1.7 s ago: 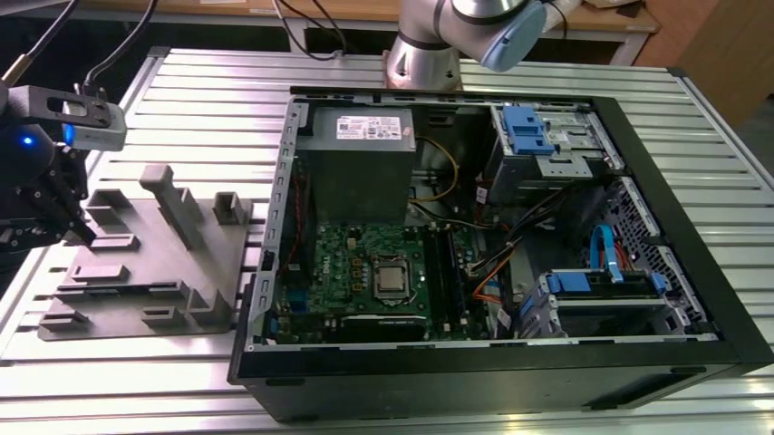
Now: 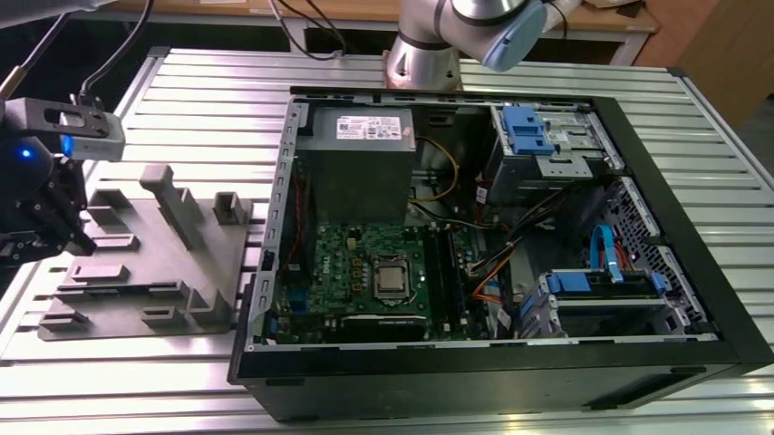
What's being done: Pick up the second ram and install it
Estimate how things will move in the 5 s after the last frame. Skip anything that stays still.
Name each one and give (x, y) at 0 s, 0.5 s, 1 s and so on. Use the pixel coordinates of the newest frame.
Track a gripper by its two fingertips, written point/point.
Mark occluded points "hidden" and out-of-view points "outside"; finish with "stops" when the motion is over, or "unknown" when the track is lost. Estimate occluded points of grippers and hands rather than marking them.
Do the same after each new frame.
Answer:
gripper: (87, 263)/(87, 263) (86, 271)/(86, 271) (86, 278)/(86, 278) (88, 282)/(88, 282) (90, 283)/(90, 283) (93, 284)/(93, 284) (97, 285)/(97, 285) (99, 288)/(99, 288) stops

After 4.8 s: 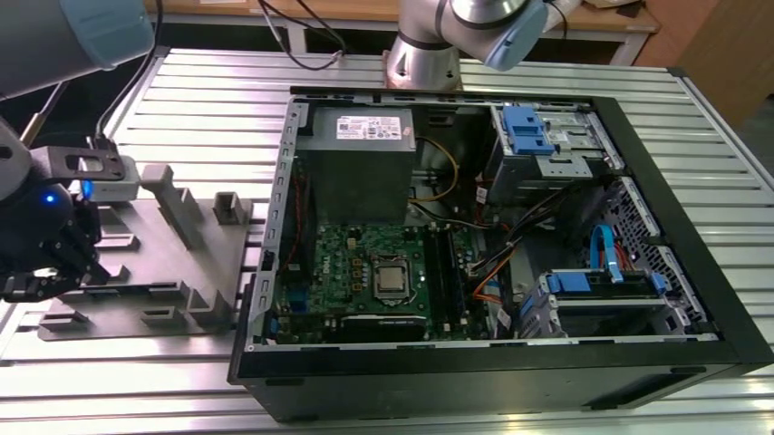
gripper: (102, 292)/(102, 292) (104, 293)/(104, 293) (106, 295)/(106, 295) (106, 295)/(106, 295) (106, 294)/(105, 296) (109, 286)/(102, 305) (112, 286)/(104, 305) stops

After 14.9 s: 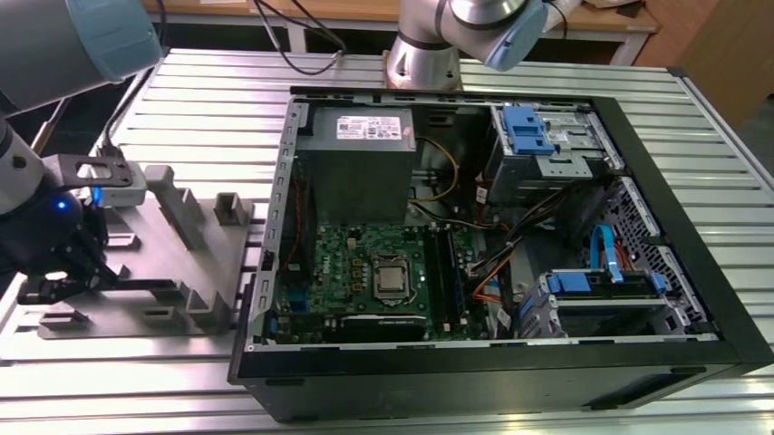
RAM stick: (114, 285) (110, 282) (107, 278) (103, 275) (99, 270) (94, 266) (90, 261) (86, 256) (79, 249) (73, 243) (67, 237)
gripper: (110, 293)/(110, 293) (106, 290)/(106, 290) (102, 286)/(102, 286) (98, 283)/(98, 283) (93, 279)/(93, 279) (88, 274)/(88, 274) (82, 269)/(82, 269) (77, 265)/(77, 265) (72, 260)/(72, 260) (65, 253)/(65, 253) (57, 246)/(57, 246)

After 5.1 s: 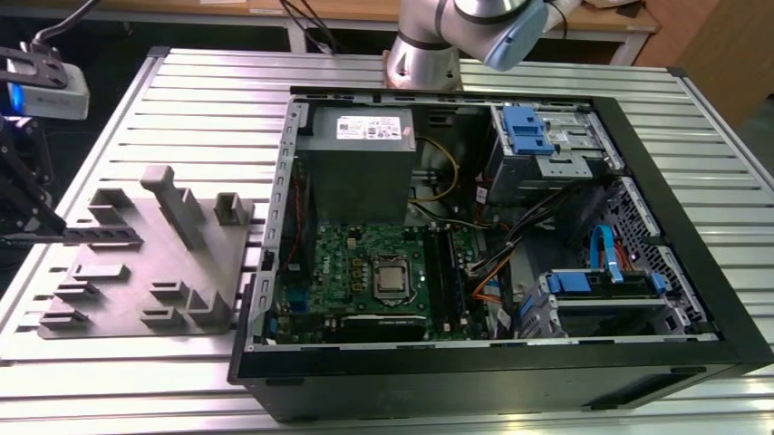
RAM stick: (65, 236) (58, 228) (51, 221) (43, 213) (36, 205) (28, 197) (21, 189) (14, 181) (10, 176) stops
gripper: (55, 244)/(55, 244) (48, 237)/(48, 237) (39, 230)/(39, 230) (31, 222)/(31, 222) (22, 214)/(22, 214) (13, 207)/(13, 207) (4, 199)/(4, 199) outside stops

